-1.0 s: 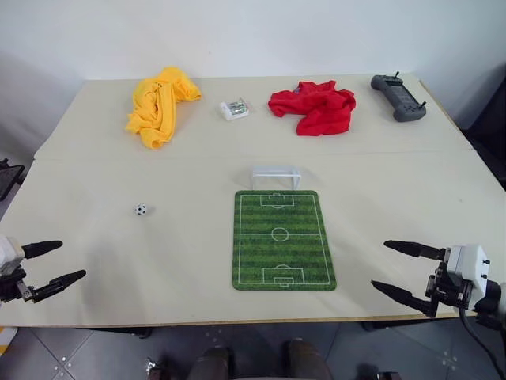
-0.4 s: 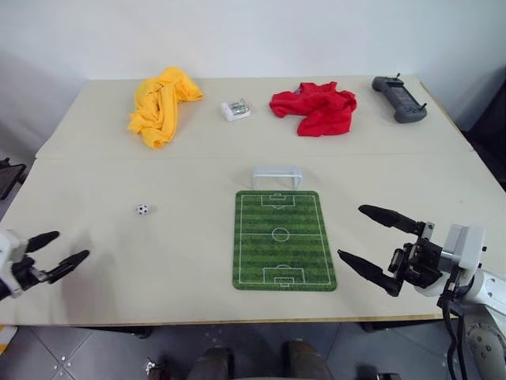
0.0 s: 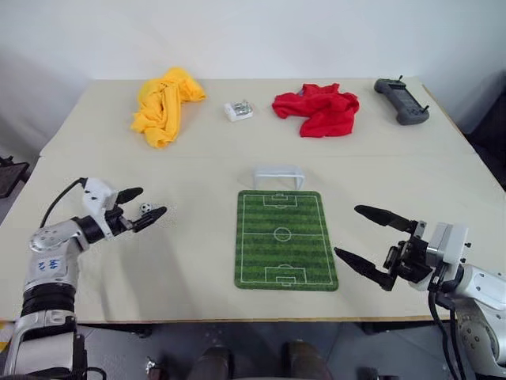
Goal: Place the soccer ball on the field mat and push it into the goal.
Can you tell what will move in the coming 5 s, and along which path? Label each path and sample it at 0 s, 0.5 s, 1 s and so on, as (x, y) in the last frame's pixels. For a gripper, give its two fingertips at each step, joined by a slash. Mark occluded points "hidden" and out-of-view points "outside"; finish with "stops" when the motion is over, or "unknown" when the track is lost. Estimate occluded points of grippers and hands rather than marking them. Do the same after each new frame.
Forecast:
small soccer ball: (146, 209) (147, 208) (216, 229) (278, 272) (285, 274) (285, 275) (284, 276) (287, 276) (287, 276) (290, 262) (288, 232)
left gripper: (143, 190)/(167, 209) (150, 201)/(161, 209) (222, 223)/(225, 235) (287, 265)/(287, 282) (293, 268)/(294, 283) (297, 262)/(299, 282) (255, 264)/(254, 282) (269, 283)/(270, 293) (300, 279)/(301, 287) (305, 237)/(306, 242) (283, 223)/(285, 228)
right gripper: (354, 208)/(334, 249) (356, 211)/(332, 249) (368, 237)/(351, 278) (381, 258)/(369, 302) (381, 260)/(365, 306) (372, 261)/(357, 306) (366, 263)/(352, 306) (373, 269)/(359, 313) (378, 274)/(364, 317) (387, 260)/(365, 298) (404, 241)/(372, 268)

